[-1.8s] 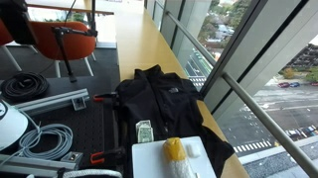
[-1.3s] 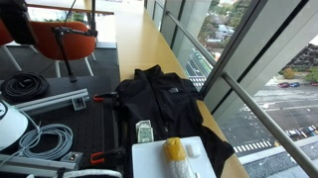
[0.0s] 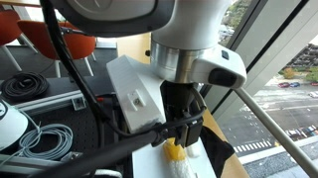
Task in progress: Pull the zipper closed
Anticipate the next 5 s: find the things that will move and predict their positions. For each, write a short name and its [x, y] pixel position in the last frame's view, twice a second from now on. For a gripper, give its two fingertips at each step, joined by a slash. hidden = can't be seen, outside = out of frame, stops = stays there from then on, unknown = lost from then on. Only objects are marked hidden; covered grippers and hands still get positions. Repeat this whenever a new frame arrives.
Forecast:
gripper: [178, 143]/[160, 115] [189, 139]/[174, 117] [187, 128]/[176, 109] [176, 113]/[168, 97] [166, 123]/[161, 105] [167, 131]/[163, 112] [166, 136]/[163, 117] [169, 136]/[165, 118] [170, 135]/[166, 118] [168, 132]/[165, 120] [168, 131]/[166, 124]

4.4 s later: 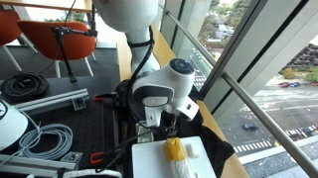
zipper pull: [166, 129] [166, 129] [166, 129] [166, 129] [166, 129] [165, 126] [163, 119] [160, 105] [157, 93] [153, 82] [151, 73]
gripper: [169, 133]/[165, 119] [168, 131]/[166, 124] [168, 130]/[166, 124] [169, 121]/[169, 120] [169, 120]/[168, 119] [166, 119]/[165, 118] [161, 113]/[161, 112] [158, 100]/[157, 99] [156, 87]/[155, 86] [151, 78]/[150, 77] [149, 69]/[148, 69]

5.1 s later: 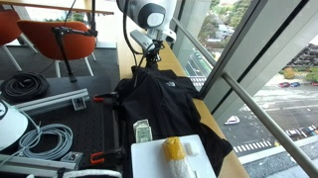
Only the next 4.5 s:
zipper pull: [151, 71] [150, 66] [151, 56] [150, 69] [150, 74] [150, 74] hidden hidden hidden hidden
gripper: [149, 67]/[148, 66] [151, 62]/[150, 61] [152, 52]/[151, 51] [153, 48]/[151, 47] [156, 52]/[149, 46] [169, 73]/[157, 62] [184, 111]/[169, 92] [193, 112]/[176, 91] stops

